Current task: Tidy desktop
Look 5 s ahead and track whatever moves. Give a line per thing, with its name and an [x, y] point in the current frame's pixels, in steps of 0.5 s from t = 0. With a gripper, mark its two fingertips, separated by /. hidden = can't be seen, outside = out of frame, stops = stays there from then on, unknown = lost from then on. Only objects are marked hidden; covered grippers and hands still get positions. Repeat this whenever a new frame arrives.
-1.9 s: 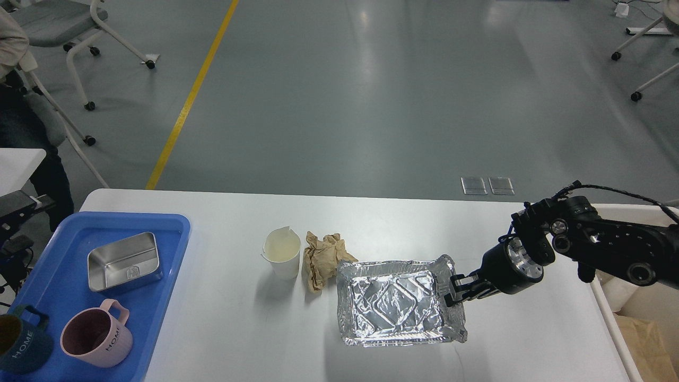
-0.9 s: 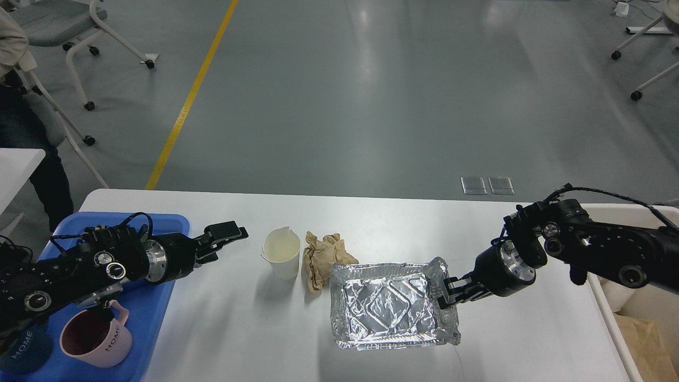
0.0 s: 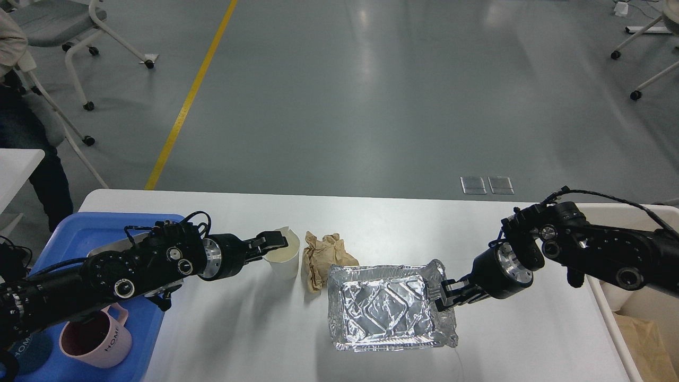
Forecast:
aluminum foil tray: [389, 307] [390, 307] [388, 310] [386, 311] [380, 315] [362, 323] stops
white paper cup: [282, 253] [281, 258] [269, 251] [198, 245] [225, 213] [321, 253] [335, 271] [356, 290] [362, 306] [378, 312] [387, 319]
crumpled brown paper: [326, 260] [326, 260] [334, 258] [343, 257] stops
robot's left gripper: [282, 240]/[263, 250] [272, 257]/[269, 258] [260, 253]/[259, 254] [185, 250]/[184, 250] [212, 214]/[210, 215] [309, 247]/[308, 248] [326, 265]/[324, 265] [353, 284]/[351, 284] [362, 290]/[342, 286] [378, 291]/[351, 287] [387, 245]/[358, 244]
robot's right gripper: [433, 306]/[433, 306] [433, 305]/[433, 305] [431, 311]/[431, 311] [429, 309]/[429, 309] [422, 314]/[422, 314] [406, 320]/[406, 320] stops

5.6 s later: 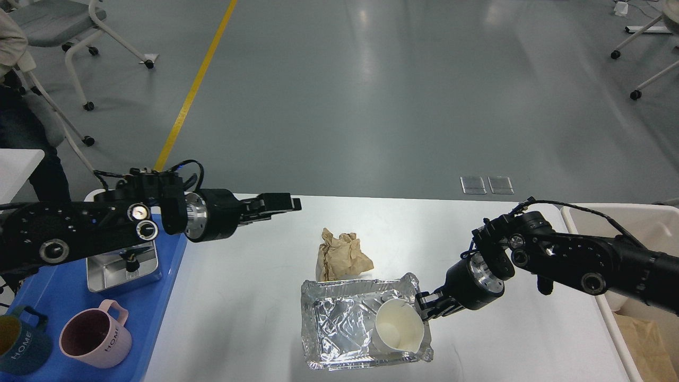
aluminum foil tray: [364, 323] [367, 322] [375, 317] [374, 317] [372, 318] [372, 318] [372, 316] [374, 313] [372, 311] stops
white paper cup: [397, 327] [401, 326] [409, 322] [408, 322] [406, 322] [406, 323] [407, 321] [408, 319] [406, 319] stops
robot's left gripper: [299, 199]/[270, 209] [161, 161]/[139, 186] [68, 172]/[51, 206] [68, 185]/[51, 221] [196, 198]/[173, 223] [256, 227]/[227, 241] [298, 228]/[269, 241] [325, 242]/[296, 253] [330, 245]/[306, 254] [326, 253]/[319, 256] [322, 249]/[321, 249]

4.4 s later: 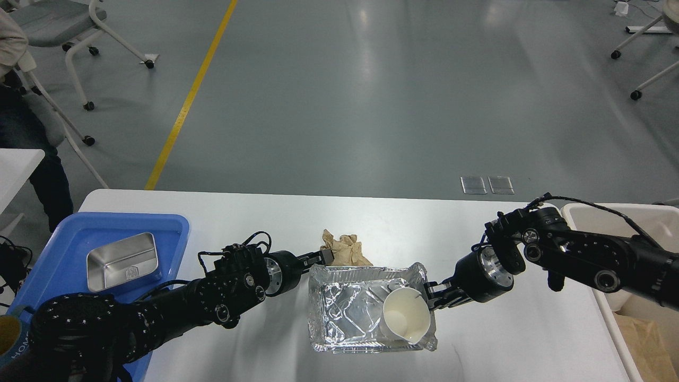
aluminum foil tray: [370, 309] [370, 308] [370, 306] [373, 306] [373, 309] [374, 307] [373, 307] [372, 307] [373, 310] [380, 313] [382, 300]
crumpled brown paper: [344, 257] [342, 255] [335, 244] [319, 239] [252, 236] [254, 233] [286, 252] [320, 273] [345, 309] [357, 317] [360, 304]
robot's left gripper: [325, 252]/[316, 255] [322, 250]/[321, 250] [320, 236]/[319, 236] [301, 234]/[300, 234] [237, 229]/[235, 230] [238, 223]/[236, 224] [300, 233]/[298, 233] [317, 262]/[310, 263] [341, 271]/[314, 277] [295, 217]/[271, 234] [204, 141]/[198, 174]
robot's right gripper: [413, 309]/[413, 309] [412, 308]/[412, 308] [413, 308]/[413, 308] [416, 307]/[416, 307] [416, 309]/[416, 309] [417, 308]/[417, 308] [416, 308]/[416, 308] [415, 309]/[415, 309] [414, 307]/[414, 307] [425, 313]/[425, 313] [425, 300]/[425, 300]

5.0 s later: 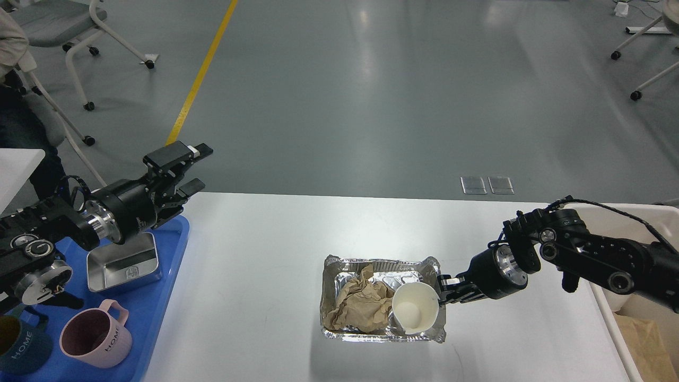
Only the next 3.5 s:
aluminum foil tray: [382, 299] [388, 278] [422, 273] [475, 254] [572, 220] [650, 284] [653, 330] [637, 316]
white paper cup: [415, 308] [420, 288] [449, 284] [502, 269] [590, 247] [657, 299] [647, 351] hidden
crumpled brown paper: [361, 303] [366, 280] [397, 271] [452, 249] [550, 213] [631, 277] [637, 319] [620, 306]
robot's left gripper: [199, 136]/[194, 170] [152, 108]/[181, 144] [127, 150]/[168, 175] [121, 182]/[164, 202] [128, 186]/[170, 206] [125, 201]/[166, 222] [126, 203]/[168, 224] [120, 203]/[163, 225]
robot's right gripper: [425, 299]/[425, 299] [430, 286]/[430, 286] [463, 286]/[463, 286] [518, 274]/[518, 274] [599, 256]/[599, 256] outside outside [631, 147]/[608, 186]

